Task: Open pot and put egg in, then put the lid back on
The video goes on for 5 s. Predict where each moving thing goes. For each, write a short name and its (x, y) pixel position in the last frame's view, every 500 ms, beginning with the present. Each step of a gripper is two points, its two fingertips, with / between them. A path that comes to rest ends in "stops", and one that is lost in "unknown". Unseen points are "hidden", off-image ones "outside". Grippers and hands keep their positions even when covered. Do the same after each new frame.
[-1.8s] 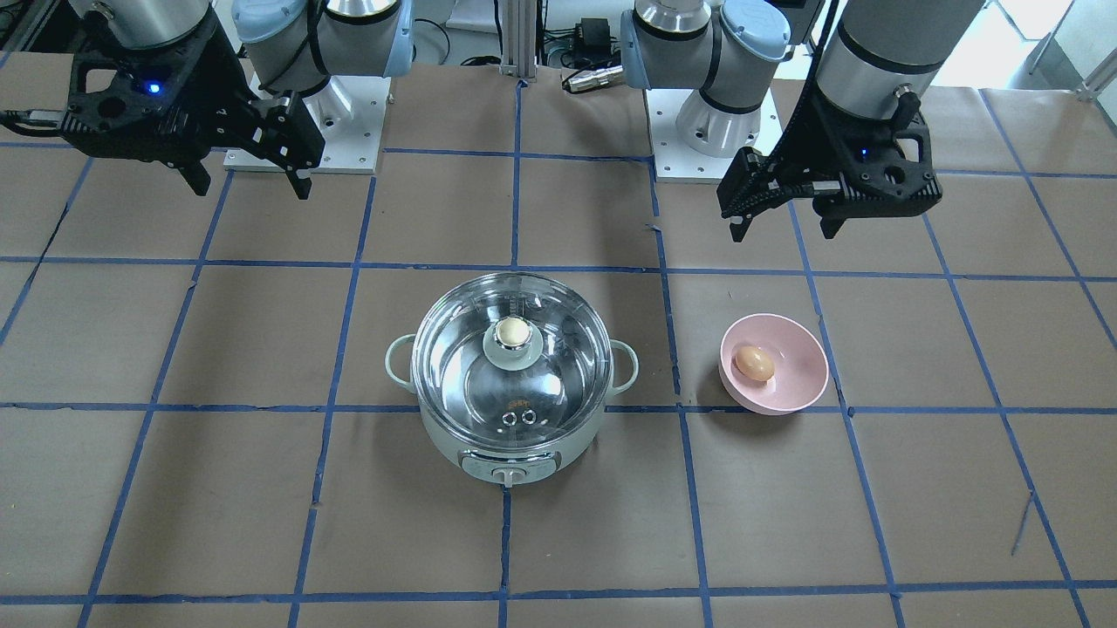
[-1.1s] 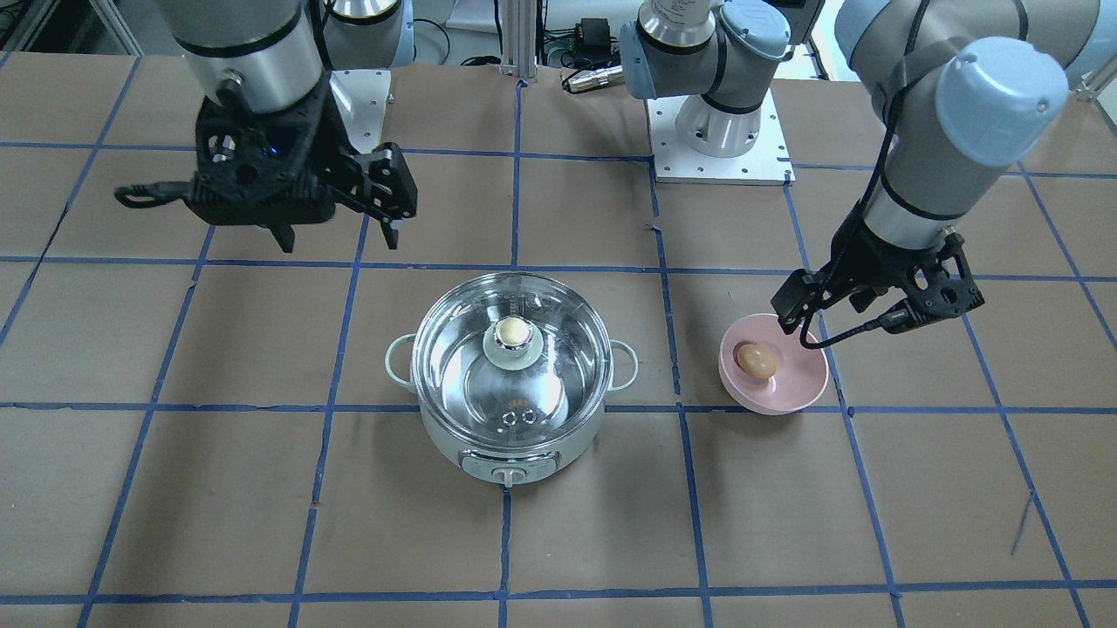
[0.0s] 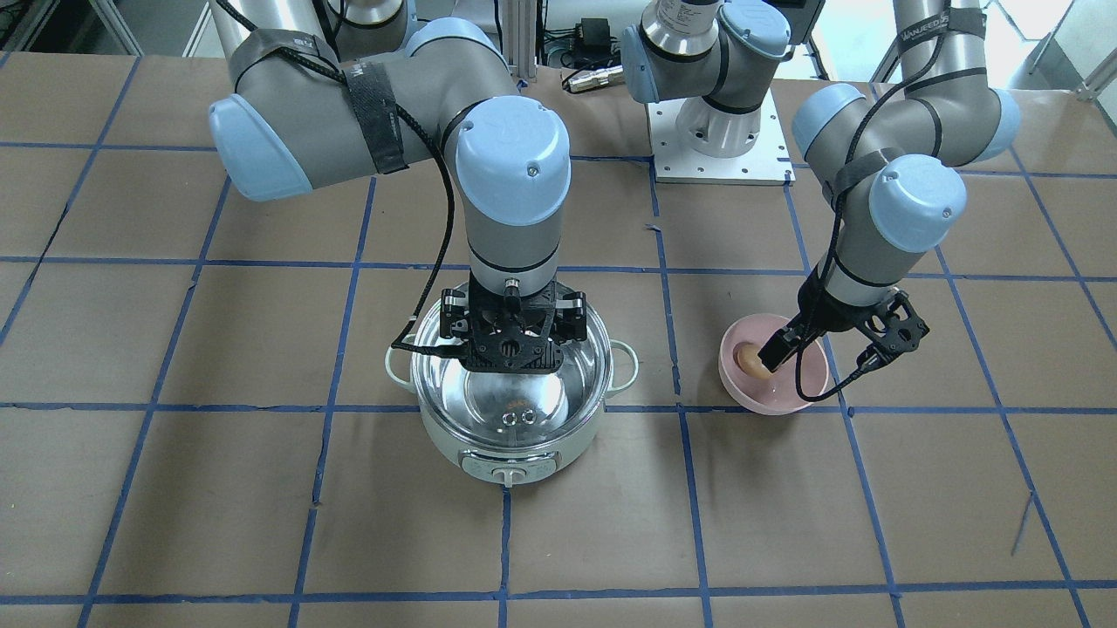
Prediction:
glass pot lid: (511, 356) (511, 356) (511, 356) (511, 356) (460, 321) (403, 282) (333, 248) (256, 217) (246, 217) stops
robot's left gripper: (813, 334)/(769, 367) (803, 350)/(764, 386) (801, 350)/(765, 388) (795, 351)/(760, 389) (789, 353)/(754, 389) (786, 352)/(750, 387) (786, 355)/(747, 387) (780, 358)/(742, 388) (775, 360)/(743, 386) (768, 366)/(746, 383) (765, 366)/(747, 380)
robot's right gripper: (550, 352)/(475, 349) (547, 348)/(474, 345) (534, 350)/(487, 348) (533, 350)/(493, 349) (535, 345)/(494, 345) (473, 288)/(426, 286) (299, 189)/(248, 184) (266, 194)/(217, 188) (250, 200)/(198, 194) stops

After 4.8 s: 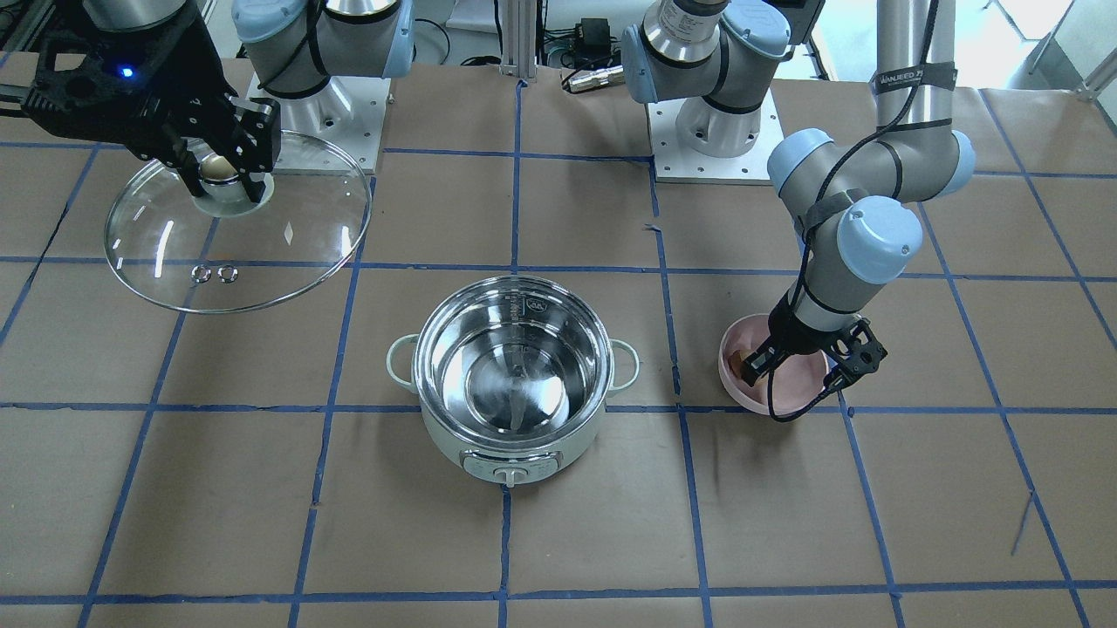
glass pot lid: (239, 222) (238, 221) (236, 220) (235, 220) (234, 220) (235, 220) (235, 220) (236, 220) (237, 222) (267, 250) (297, 279)
brown egg: (747, 365) (753, 358) (759, 351) (763, 347) hidden hidden (569, 384) (558, 392) (545, 403) (545, 410) (545, 416)
robot's left gripper: (766, 367)/(748, 381) (768, 363)/(750, 378) (771, 356)/(752, 370) (766, 345)/(744, 360) (694, 347)/(670, 362) (600, 366)/(572, 376) (585, 379)/(555, 389) (579, 384)/(549, 393) (559, 401)/(529, 409) (555, 410)/(524, 418) (580, 383)/(512, 399)

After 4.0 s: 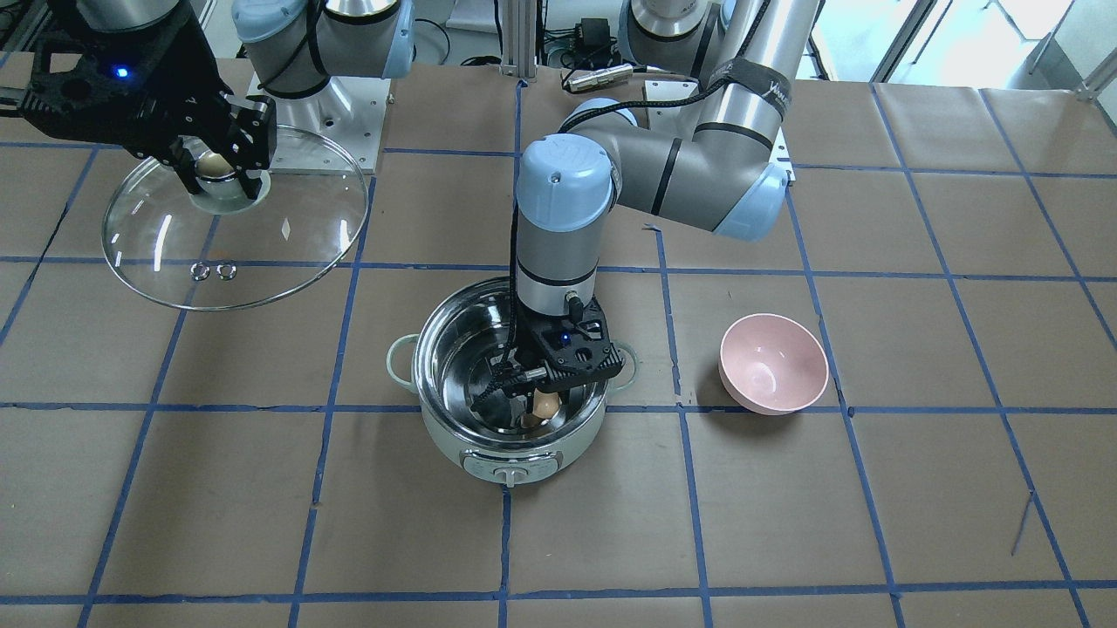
glass pot lid: (236, 220) (265, 248) (295, 277) (325, 305) (397, 331) (475, 355) (507, 363) stops
robot's left gripper: (560, 400)/(529, 408) (555, 410)/(524, 418) (578, 386)/(511, 402) (655, 330)/(582, 347) (757, 250)/(678, 261) (844, 189)/(755, 190) (857, 201)/(768, 196) (846, 234)/(758, 227) (839, 230)/(751, 224) (827, 219)/(741, 219) (821, 216)/(734, 216)
robot's right gripper: (251, 194)/(199, 189) (251, 190)/(199, 186) (250, 192)/(197, 188) (327, 273)/(274, 273) (471, 348)/(425, 348) (523, 360)/(481, 356) (536, 361)/(495, 358) (536, 356)/(496, 353) stops

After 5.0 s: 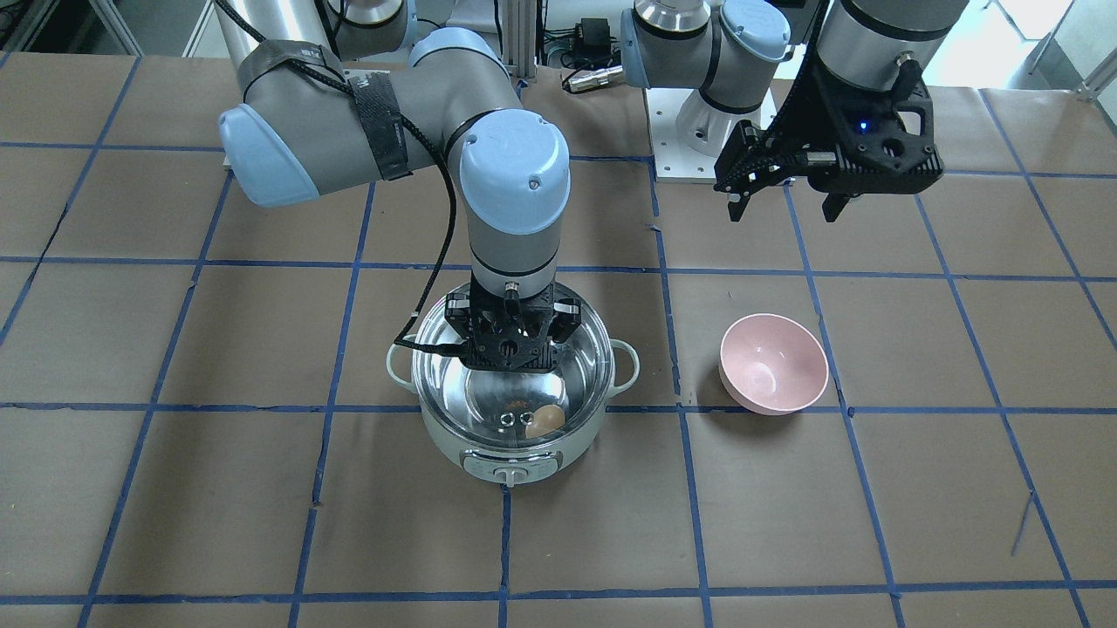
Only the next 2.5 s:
robot's right gripper: (531, 352)/(492, 350) (531, 352)/(492, 349) (538, 345)/(473, 341) (392, 235)/(299, 222) (284, 185)/(191, 173) (279, 186)/(185, 177)

